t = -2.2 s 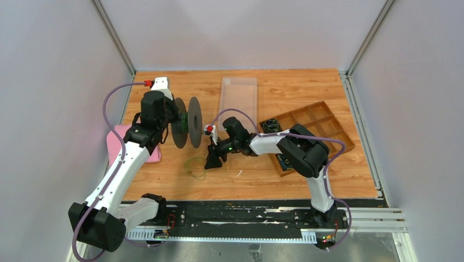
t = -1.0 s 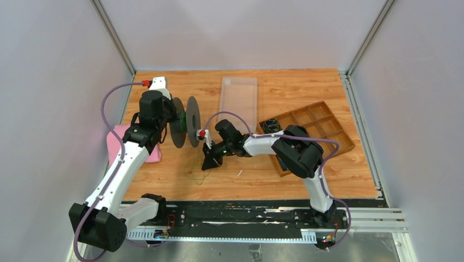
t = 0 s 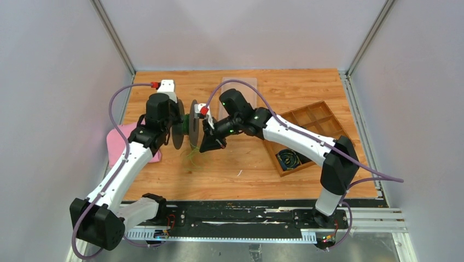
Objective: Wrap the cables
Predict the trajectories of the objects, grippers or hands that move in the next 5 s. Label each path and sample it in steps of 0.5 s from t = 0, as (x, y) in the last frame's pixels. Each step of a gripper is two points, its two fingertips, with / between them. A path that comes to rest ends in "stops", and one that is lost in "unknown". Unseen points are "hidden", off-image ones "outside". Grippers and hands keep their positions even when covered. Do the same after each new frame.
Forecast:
black spool: (186, 124) (186, 126) (189, 127) (191, 128) (193, 128) (194, 130) (195, 130) (195, 130) (194, 129) (194, 129) (192, 125)
thin green cable: (191, 147) (193, 137) (195, 132) (197, 127) (199, 125) (201, 127) (207, 134) stops
robot's left gripper: (177, 109)/(177, 109) (178, 109)/(179, 109) (182, 110)/(183, 110) (184, 111)/(184, 111) (186, 111)/(187, 112) (189, 113)/(189, 113) (188, 114)/(189, 114) (188, 112)/(188, 112) (187, 112)/(188, 112) (187, 112)/(187, 112) (184, 109)/(185, 109)
robot's right gripper: (200, 151)/(200, 151) (204, 124)/(204, 124) (204, 112)/(204, 112) (207, 102)/(207, 102) (210, 99)/(210, 99) (212, 105)/(212, 104) (215, 114)/(216, 111) (221, 126)/(226, 120) (223, 128)/(227, 122) (227, 128)/(231, 122) (235, 130)/(235, 130)

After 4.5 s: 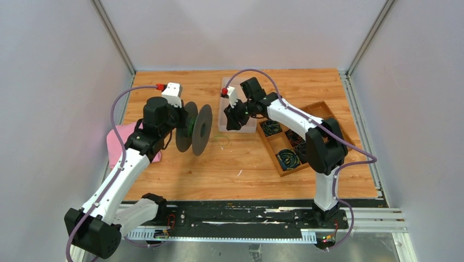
black spool: (194, 129) (192, 125) (191, 120) (187, 119) (184, 116) (181, 113) (179, 111) (182, 116) (186, 121) (189, 123) (193, 126)
thin green cable: (207, 133) (205, 131) (210, 135) (204, 134) (196, 132) (189, 132) (187, 128) (187, 124) (189, 119) (192, 115) (196, 111)
robot's left gripper: (187, 112)/(187, 112) (184, 108)/(185, 108) (179, 103)/(180, 103) (174, 104)/(175, 104) (170, 101)/(171, 101) (168, 99)/(168, 99) (166, 97)/(166, 97) (169, 101)/(169, 101) (175, 105)/(175, 105) (178, 107)/(179, 107) (186, 109)/(186, 109)
robot's right gripper: (227, 128)/(231, 123) (236, 131)/(236, 131) (242, 145)/(242, 145) (232, 155)/(232, 155) (217, 165)/(217, 165) (208, 161)/(208, 161) (209, 160)/(209, 160) (202, 143)/(202, 143) (199, 123)/(199, 123) (201, 113)/(201, 113) (205, 102)/(205, 102)

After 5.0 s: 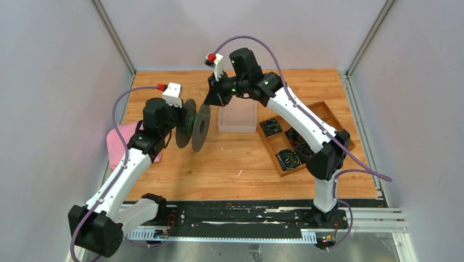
black spool: (193, 126) (194, 128) (196, 129) (197, 131) (200, 132) (202, 132) (200, 129) (196, 121) (191, 111) (183, 107) (180, 108)
thin green cable: (196, 111) (198, 115) (201, 119) (203, 124) (205, 128) (206, 131) (209, 136) (212, 141) (212, 143) (213, 150) (207, 148)
robot's left gripper: (186, 109)/(186, 109) (191, 110)/(192, 110) (192, 111)/(193, 111) (192, 114)/(192, 114) (195, 113)/(195, 114) (196, 114)/(197, 114) (196, 113)/(196, 114) (188, 105)/(189, 105) (180, 97)/(181, 97) (169, 94)/(170, 94) (163, 94)/(163, 94)
robot's right gripper: (205, 102)/(205, 102) (212, 96)/(212, 96) (222, 102)/(223, 101) (231, 116)/(235, 113) (226, 123)/(230, 119) (224, 127)/(227, 124) (222, 130)/(222, 130) (229, 141)/(229, 141) (226, 149)/(226, 148) (232, 161)/(232, 161) (231, 174)/(231, 174)

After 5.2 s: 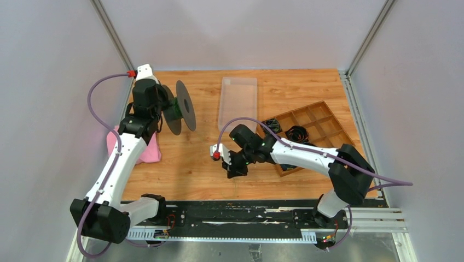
black spool: (179, 108) (176, 107) (183, 114) (190, 121) (195, 129) (201, 133) (206, 133) (210, 129) (209, 125) stops
thin green cable: (204, 148) (200, 148) (204, 140) (207, 131) (210, 123) (214, 122) (212, 125) (210, 126) (208, 123) stops
robot's left gripper: (163, 94)/(163, 94) (161, 94)/(162, 94) (169, 96)/(170, 96) (183, 106)/(184, 106) (191, 113)/(192, 113) (199, 116)/(200, 117) (205, 119)/(206, 119) (206, 110)/(207, 111) (203, 106)/(203, 106) (199, 105)/(200, 105) (196, 106)/(197, 106)
robot's right gripper: (228, 178)/(228, 178) (215, 166)/(215, 165) (210, 143)/(210, 142) (209, 126)/(209, 126) (215, 103)/(215, 103) (224, 95)/(224, 95) (237, 100)/(237, 100) (240, 115)/(240, 115) (239, 120)/(239, 120) (238, 121)/(238, 121) (237, 126)/(237, 126)

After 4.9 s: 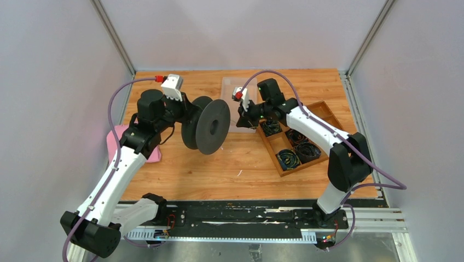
black spool: (206, 125) (203, 124) (198, 119) (193, 119) (188, 121) (189, 121) (190, 120) (193, 120) (196, 121) (197, 123) (200, 124)
thin green cable: (205, 124) (202, 123) (197, 119) (192, 119) (188, 121) (189, 121) (190, 120) (192, 120) (195, 121) (196, 123) (199, 124)
robot's left gripper: (197, 106)/(197, 106) (193, 106)/(194, 106) (186, 103)/(187, 103) (180, 102)/(180, 102) (176, 105)/(176, 105) (176, 106)/(177, 105) (177, 103)/(177, 103) (181, 103)/(182, 103) (187, 103)/(188, 103) (192, 106)/(193, 106) (194, 106)/(195, 107)
robot's right gripper: (237, 125)/(237, 125) (235, 131)/(235, 131) (226, 141)/(227, 141) (212, 153)/(212, 152) (202, 156)/(202, 156) (200, 156)/(200, 156) (197, 149)/(197, 149) (196, 141)/(196, 140) (197, 138)/(197, 138) stops

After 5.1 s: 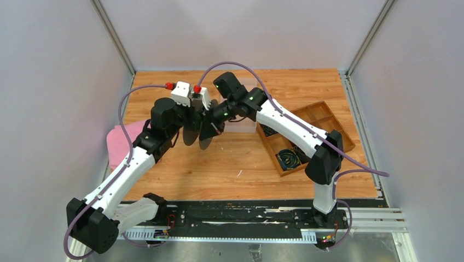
black spool: (200, 124) (207, 131) (210, 132) (211, 135) (210, 135) (204, 130) (199, 125) (193, 120) stops
thin green cable: (199, 124) (206, 130) (208, 131) (209, 132) (207, 133) (202, 129) (197, 125) (191, 120) stops
robot's left gripper: (195, 107)/(196, 107) (203, 113)/(204, 114) (206, 115)/(207, 115) (209, 117)/(209, 117) (207, 118)/(208, 119) (187, 107)/(188, 107) (174, 110)/(175, 109) (176, 109)/(177, 109) (174, 108)/(175, 107) (177, 109)/(178, 108) (179, 109)/(179, 108)
robot's right gripper: (199, 139)/(199, 139) (200, 126)/(200, 125) (207, 118)/(207, 118) (217, 111)/(217, 111) (223, 115)/(223, 115) (227, 119)/(232, 115) (212, 146)/(215, 142) (206, 153)/(209, 149) (210, 156)/(213, 150) (213, 149)/(217, 143) (214, 151)/(216, 147)

